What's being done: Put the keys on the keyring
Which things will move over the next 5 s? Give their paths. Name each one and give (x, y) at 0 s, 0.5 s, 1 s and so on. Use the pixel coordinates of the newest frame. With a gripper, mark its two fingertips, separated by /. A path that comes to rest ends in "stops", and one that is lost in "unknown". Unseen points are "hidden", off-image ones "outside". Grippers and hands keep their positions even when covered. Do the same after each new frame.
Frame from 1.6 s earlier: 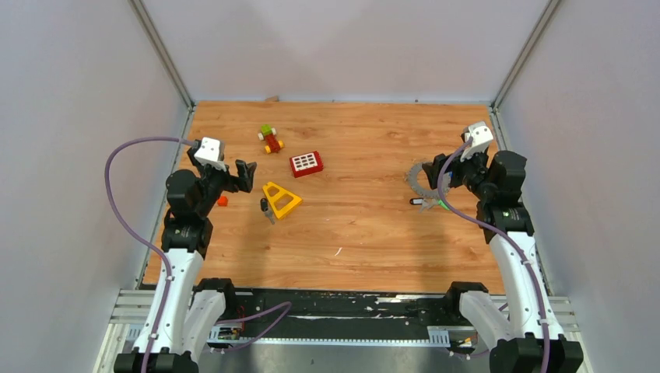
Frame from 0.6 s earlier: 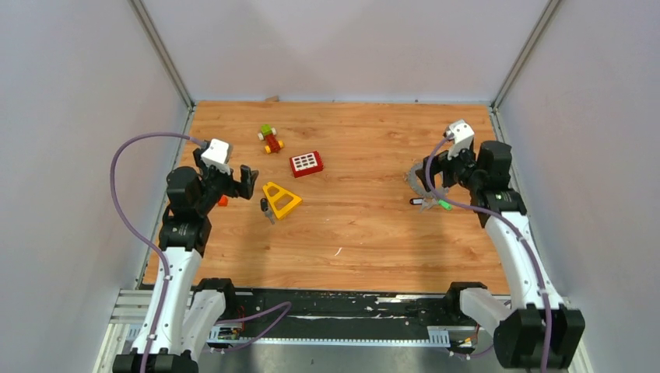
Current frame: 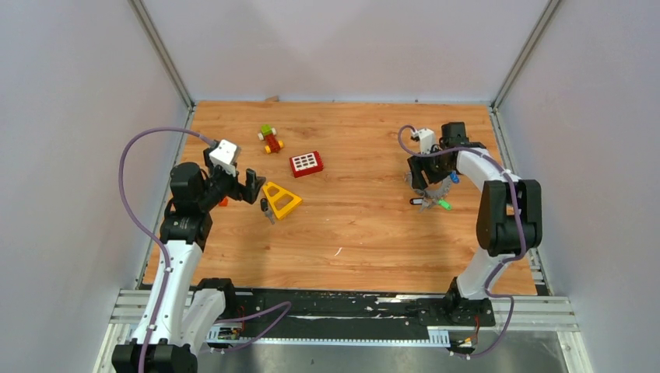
large metal keyring with keys: (429, 183) (429, 184) (430, 184) (430, 184) (432, 184) (432, 184) (432, 184) (428, 186) (363, 191) (355, 205) (346, 213)
robot's left gripper: (237, 165)/(263, 177) (238, 165)/(264, 178) (239, 164)/(264, 177) (239, 163)/(264, 177) (239, 164)/(264, 178) (240, 164)/(265, 178) (239, 164)/(265, 178) (241, 163)/(266, 178) (284, 158)/(299, 183) (332, 164)/(337, 191) (351, 187)/(351, 203)
robot's right gripper: (414, 186)/(428, 178) (416, 164)/(425, 158) (414, 169)/(421, 165) (409, 179)/(417, 173) (405, 183)/(411, 178) (407, 184)/(409, 182) (409, 183)/(412, 181) (409, 182)/(409, 182) (382, 175)/(382, 175) (362, 186)/(362, 185) (356, 200)/(356, 199)

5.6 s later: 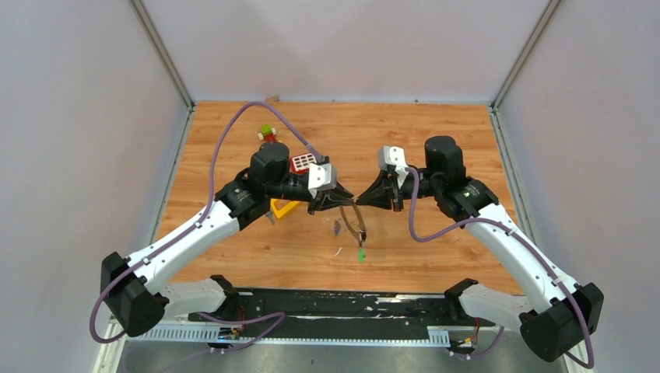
robot's left gripper: (354, 198)/(354, 202) (357, 200)/(357, 200) (349, 202)/(349, 202) (351, 203)/(351, 203) (350, 202)/(350, 202) (351, 203)/(351, 203) (352, 204)/(352, 204) (352, 204)/(352, 204) (352, 203)/(352, 207) (348, 185)/(350, 204) (353, 197)/(353, 210)

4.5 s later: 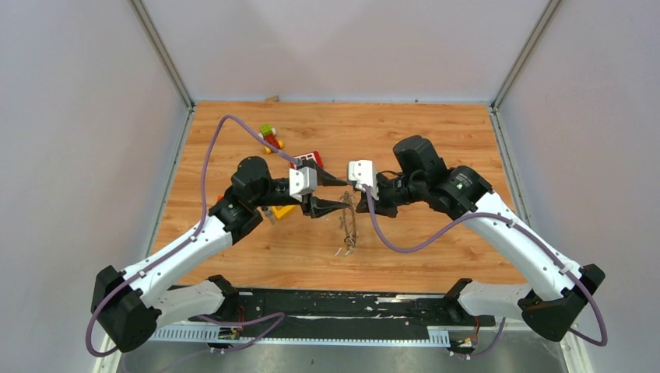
large metal keyring with keys: (349, 221) (350, 221) (350, 222) (350, 222) (350, 222) (349, 221) (350, 221) (349, 221) (348, 222) (351, 223) (364, 214)
robot's left gripper: (348, 185)/(350, 204) (353, 197)/(353, 210) (357, 205)/(357, 208) (355, 207)/(355, 207) (351, 201)/(351, 201) (351, 201)/(351, 201) (352, 203)/(352, 203) (352, 204)/(352, 204) (353, 205)/(353, 205) (353, 205)/(353, 205) (355, 184)/(357, 201)

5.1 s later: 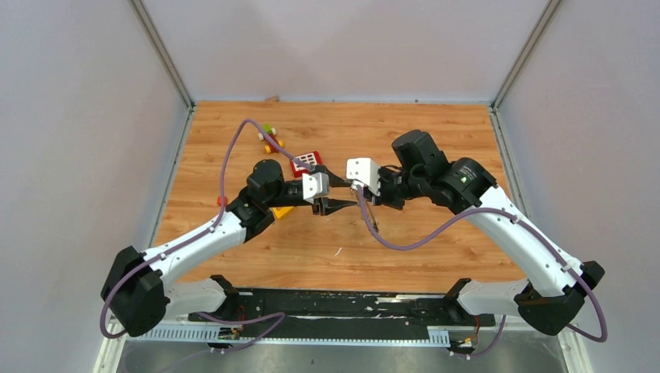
large metal keyring with keys: (369, 211) (362, 223) (361, 222) (360, 220) (357, 223) (354, 227) (352, 226) (357, 216) (360, 213) (358, 219) (358, 219)
robot's left gripper: (356, 186)/(357, 202) (364, 197)/(364, 206) (366, 202)/(366, 206) (365, 203)/(365, 203) (359, 210)/(359, 210) (357, 206)/(357, 206) (357, 207)/(357, 207) (357, 205)/(357, 206) (360, 192)/(361, 207) (360, 201)/(360, 208) (361, 205)/(361, 207)
robot's right gripper: (368, 199)/(368, 198) (369, 201)/(370, 200) (368, 202)/(368, 201) (368, 203)/(368, 202) (372, 209)/(374, 194) (360, 216)/(360, 205) (358, 212)/(358, 208) (361, 206)/(361, 205) stops

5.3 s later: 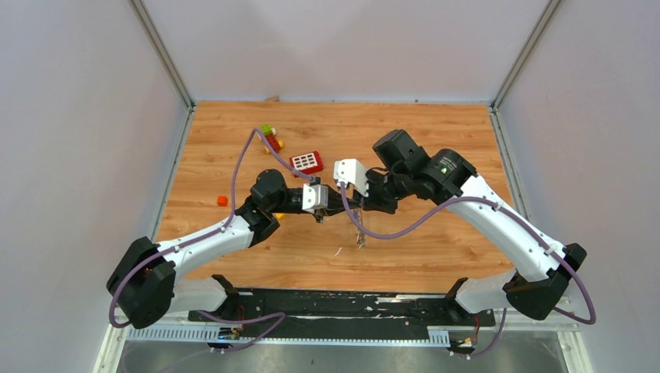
large metal keyring with keys: (360, 217) (358, 221) (350, 222) (352, 220) (353, 224) (352, 219) (362, 215) (359, 234) (359, 224) (352, 222) (346, 224)
robot's left gripper: (361, 205)/(361, 205) (357, 206)/(357, 206) (351, 202)/(351, 202) (353, 203)/(353, 203) (353, 204)/(353, 204) (354, 205)/(354, 205) (357, 196)/(356, 219) (347, 203)/(346, 222) (346, 213)/(344, 227) (349, 206)/(348, 217) (348, 207)/(348, 211)
robot's right gripper: (365, 208)/(365, 207) (365, 211)/(366, 198) (361, 204)/(362, 193) (356, 209)/(356, 202) (356, 209)/(356, 204) (356, 206)/(356, 205) (367, 204)/(367, 203) (368, 216)/(368, 215) (364, 217)/(364, 216) (355, 212)/(355, 211) (352, 210)/(352, 209)

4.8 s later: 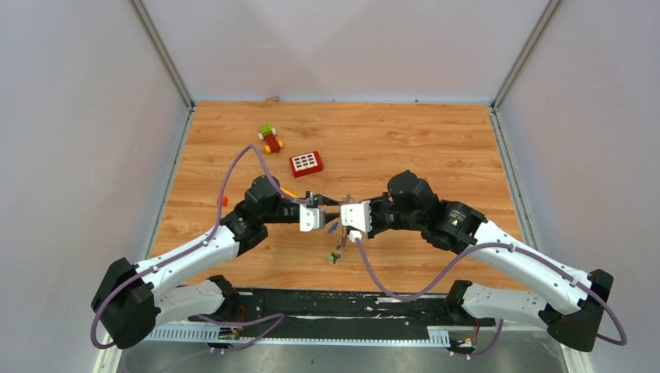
large metal keyring with keys: (344, 224) (350, 224) (355, 224) (354, 223) (352, 222) (356, 227) (356, 226) (355, 226) (353, 225) (356, 226) (363, 232)
robot's left gripper: (348, 205)/(348, 212) (349, 209)/(349, 210) (350, 209)/(350, 209) (351, 211)/(351, 211) (353, 210)/(353, 210) (353, 212)/(353, 212) (354, 212)/(354, 212) (354, 212)/(354, 212) (354, 212)/(354, 212) (353, 211)/(354, 215) (345, 191)/(348, 216)
robot's right gripper: (353, 211)/(353, 210) (352, 210)/(352, 209) (353, 210)/(353, 209) (358, 208)/(359, 198) (360, 217)/(360, 205) (358, 216)/(358, 208) (358, 217)/(357, 209) (356, 217)/(356, 210) (355, 214)/(355, 212) (358, 214)/(357, 213) (368, 222)/(368, 221)

